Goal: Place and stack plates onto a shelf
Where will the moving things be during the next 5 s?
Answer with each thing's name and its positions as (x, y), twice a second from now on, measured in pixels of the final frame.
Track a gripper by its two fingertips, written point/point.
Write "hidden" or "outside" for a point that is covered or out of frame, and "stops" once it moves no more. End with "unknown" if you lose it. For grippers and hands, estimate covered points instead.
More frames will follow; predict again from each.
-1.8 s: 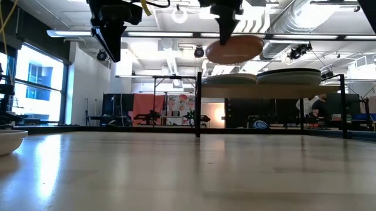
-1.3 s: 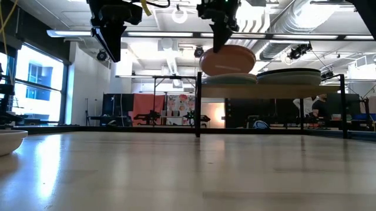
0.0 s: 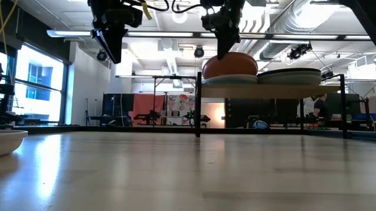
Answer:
pink plate: (230, 67) (230, 68) (230, 69) (230, 78) stops
cream plate: (7, 142) (7, 142) (7, 142) (7, 142) (7, 142) (7, 142) (7, 142) (6, 142) (6, 142) (13, 137) (53, 110)
robot's left gripper: (118, 64)/(119, 63) (117, 64)/(119, 63) (117, 64)/(119, 63) (117, 64)/(119, 63) (109, 63)/(111, 61) (72, 74)/(69, 73) (19, 103)/(9, 102) outside outside outside (75, 99)/(75, 99)
robot's right gripper: (220, 60)/(220, 60) (221, 62)/(221, 62) (221, 65)/(221, 65) (220, 65)/(221, 66) (219, 58)/(222, 62) (220, 49)/(223, 54) (220, 34)/(224, 40) (225, 24)/(229, 31) (225, 23)/(229, 30) (224, 24)/(228, 31) (212, 29)/(217, 35)

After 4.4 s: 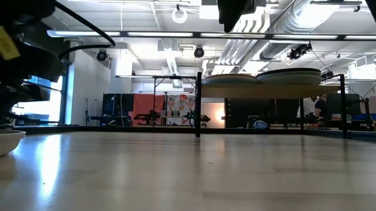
cream plate: (5, 142) (45, 116) (98, 89) (155, 62) (180, 51) (181, 53) (207, 64) (224, 62) (230, 65) (229, 74) (229, 74)
robot's left gripper: outside (57, 108)/(57, 108) (127, 72)/(127, 72) (153, 59)/(153, 59) (161, 54)/(161, 54) (161, 55)/(162, 55) (169, 49)/(172, 46) (167, 45)/(170, 42) (165, 47)/(168, 45) (164, 50)/(167, 47) (163, 50)/(166, 48)
robot's right gripper: (225, 24)/(228, 31) (215, 28)/(219, 33) (198, 34)/(205, 39) (196, 41)/(204, 46) (199, 44)/(201, 45) (201, 46)/(201, 46) (215, 55)/(215, 55) (231, 58)/(231, 58) (241, 65)/(241, 65) (239, 73)/(239, 73) (239, 75)/(241, 76)

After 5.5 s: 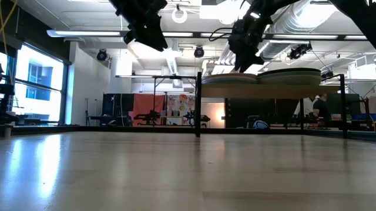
robot's left gripper: (163, 50)/(166, 48) (163, 50)/(166, 48) (161, 52)/(165, 50) (160, 53)/(164, 51) (159, 54)/(163, 52) (158, 55)/(161, 53) (157, 55)/(161, 53) (157, 54)/(160, 52) (152, 45)/(154, 42) (122, 41)/(121, 37) (92, 39)/(89, 33)
robot's right gripper: (236, 71)/(239, 74) (235, 75)/(239, 78) (235, 82)/(238, 84) (236, 82)/(240, 84) (222, 76)/(226, 78) (221, 81)/(225, 83) (224, 84)/(228, 86) (222, 69)/(226, 72) (196, 39)/(199, 44) outside outside

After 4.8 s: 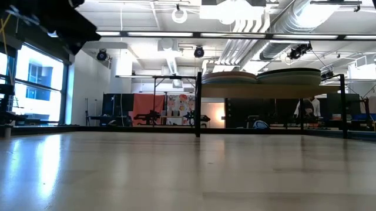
robot's left gripper: (102, 37)/(99, 31) (85, 32)/(80, 26) (84, 57)/(79, 53) (87, 63)/(83, 59) stops
robot's right gripper: outside outside outside outside outside (273, 15)/(272, 23) (291, 21)/(284, 30) (289, 53)/(284, 61) (295, 86)/(292, 93) stops

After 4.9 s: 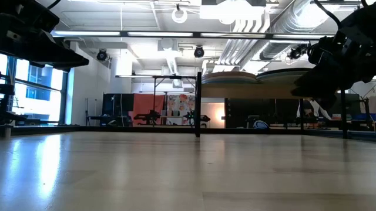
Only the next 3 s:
robot's right gripper: (295, 86)/(293, 94) (295, 86)/(293, 93) (294, 66)/(291, 75) (295, 59)/(291, 68) stops

